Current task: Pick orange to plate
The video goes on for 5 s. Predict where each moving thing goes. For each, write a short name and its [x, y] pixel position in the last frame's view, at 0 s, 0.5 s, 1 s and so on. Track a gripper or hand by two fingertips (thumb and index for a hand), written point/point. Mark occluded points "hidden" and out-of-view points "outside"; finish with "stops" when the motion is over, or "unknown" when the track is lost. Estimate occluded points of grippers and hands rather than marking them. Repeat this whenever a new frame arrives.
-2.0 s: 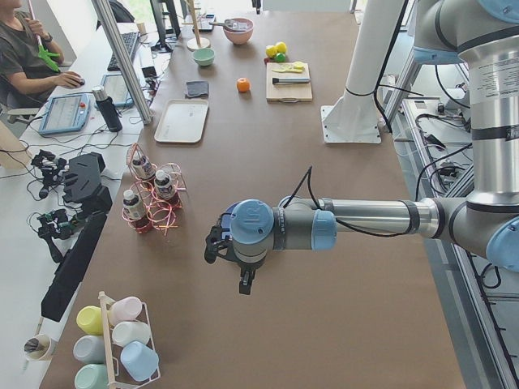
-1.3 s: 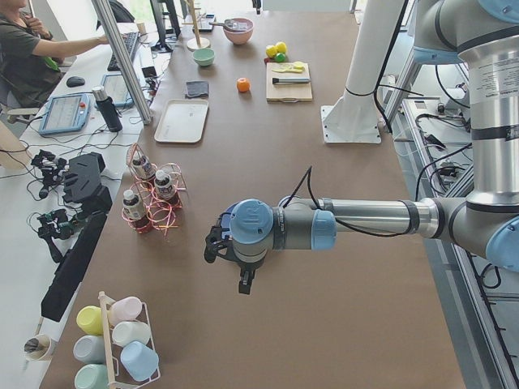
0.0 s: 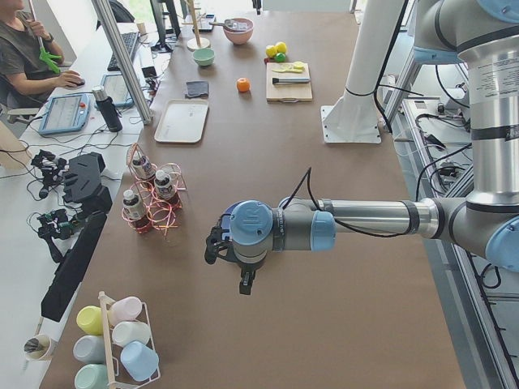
blue plate: [250, 226] [250, 226] [250, 226] [250, 226] [250, 226] [250, 226] [247, 212] [244, 195] [242, 179] [251, 152] [260, 125]
left gripper: [245, 294]/[247, 284] [244, 292]/[246, 282] [242, 289]/[243, 280] [239, 286]/[241, 277] [239, 278]/[240, 269] [238, 270]/[240, 262] [238, 252]/[240, 245] [238, 233]/[239, 227] [239, 214]/[239, 208] [252, 180]/[252, 175] [265, 146]/[265, 141]
right gripper: [258, 15]/[258, 11] [258, 15]/[258, 11] [258, 15]/[258, 12] [259, 15]/[259, 12] [259, 16]/[259, 13] [259, 16]/[259, 13] [258, 16]/[258, 13] [256, 16]/[256, 13] [254, 18]/[254, 14] [250, 36]/[250, 33] [247, 55]/[247, 51]
hand on the right: [74, 74]/[84, 79] [74, 74]/[84, 79] [75, 75]/[84, 79] [75, 75]/[84, 79] [75, 75]/[84, 79] [75, 75]/[84, 79] [74, 75]/[84, 79] [73, 75]/[83, 79] [73, 74]/[81, 79] [68, 68]/[76, 73] [63, 63]/[70, 67]

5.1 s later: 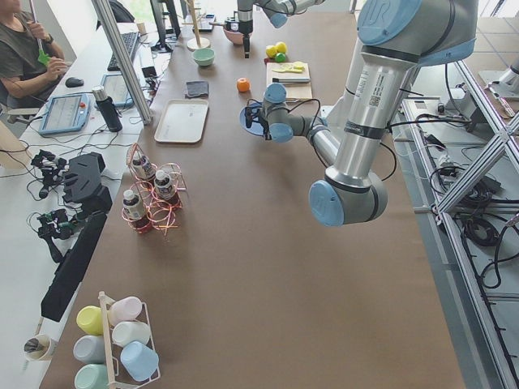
orange: [242, 84] [242, 84] [242, 84] [242, 84] [243, 83] [250, 88] [263, 100] [274, 111] [276, 112] [277, 114] [278, 116]
left gripper: [268, 139]/[268, 135] [270, 139]/[270, 135] [272, 138]/[272, 134] [275, 137]/[275, 133] [270, 137]/[270, 132] [263, 142]/[264, 137] [254, 154]/[255, 148] [247, 164]/[247, 158] [243, 166]/[244, 161] [240, 169]/[241, 164] [236, 176]/[237, 171]
right gripper: [247, 58]/[247, 54] [245, 68]/[245, 63] [244, 78]/[244, 72] [243, 87]/[243, 81] [243, 87]/[243, 80] [250, 92]/[250, 85] [264, 104]/[264, 97] [274, 113]/[274, 106] [269, 106]/[269, 100] [265, 100]/[265, 94] [260, 89]/[260, 85]
hand on the left: [28, 21]/[30, 24] [57, 25]/[61, 26] [87, 29]/[92, 27] [116, 34]/[123, 29] [121, 34]/[130, 30] [122, 34]/[130, 30] [120, 34]/[127, 32] stops
hand on the right: [62, 62]/[69, 66] [61, 63]/[68, 67] [60, 65]/[67, 69] [59, 66]/[66, 70] [59, 66]/[65, 71] [58, 67]/[64, 72] stops

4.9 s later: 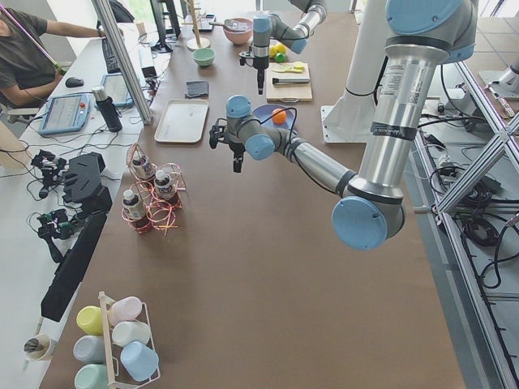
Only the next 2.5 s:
left gripper: [237, 172]/[238, 166] [230, 218]/[232, 211] [231, 246]/[233, 238] [237, 262]/[239, 254] [243, 278]/[245, 269] [245, 283]/[247, 274]
right gripper: [260, 94]/[260, 89] [256, 49]/[256, 44] [255, 26]/[255, 22] [256, 19]/[256, 15] [258, 12]/[258, 9] [258, 11]/[258, 7]

